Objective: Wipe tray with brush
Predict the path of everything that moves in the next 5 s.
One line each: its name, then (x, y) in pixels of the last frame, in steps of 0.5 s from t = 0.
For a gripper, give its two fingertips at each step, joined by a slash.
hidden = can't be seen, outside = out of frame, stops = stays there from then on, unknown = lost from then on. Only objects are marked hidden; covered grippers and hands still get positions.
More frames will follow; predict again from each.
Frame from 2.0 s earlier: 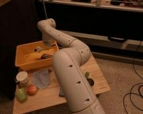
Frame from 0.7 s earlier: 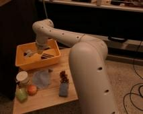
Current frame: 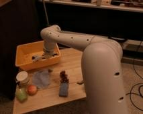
white dish brush with black handle tip: (44, 57) (52, 56) (53, 54) (47, 53) (41, 53) (36, 54) (43, 57) (49, 55) (48, 51) (48, 47) (40, 46)
robot's right gripper: (46, 58)/(46, 58) (54, 58)/(54, 57) (57, 55)/(57, 54) (52, 50)/(52, 49) (44, 49)/(44, 49) (39, 56)/(40, 55) (46, 58)/(46, 58) (53, 57)/(53, 57) (53, 54)/(53, 54) (49, 49)/(50, 49) (43, 48)/(43, 48)

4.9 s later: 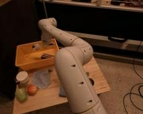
white dish brush with black handle tip: (42, 46) (34, 49) (31, 53) (38, 58) (47, 60) (53, 58) (58, 54) (60, 50) (59, 47) (51, 46) (44, 49)
robot's right gripper: (44, 48)/(44, 47) (37, 51)/(37, 51) (34, 55)/(34, 55) (40, 60)/(41, 59) (50, 62)/(50, 61) (56, 61)/(57, 60) (61, 56)/(61, 56) (61, 52)/(62, 52) (60, 50)/(60, 50) (52, 47)/(53, 47) (46, 51)/(46, 50)

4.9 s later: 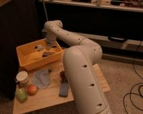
white dish brush with black handle tip: (45, 47) (39, 54) (46, 55) (51, 54) (54, 51) (51, 47) (42, 46) (38, 49) (39, 54) (43, 56) (47, 56)
robot's right gripper: (47, 50)/(47, 49) (42, 56)/(43, 56) (47, 58)/(47, 57) (53, 56)/(54, 55) (57, 53)/(57, 53) (52, 50)/(52, 49) (45, 48)/(45, 48) (37, 52)/(37, 51) (36, 56)/(37, 56) (45, 59)/(45, 59) (51, 58)/(51, 58)

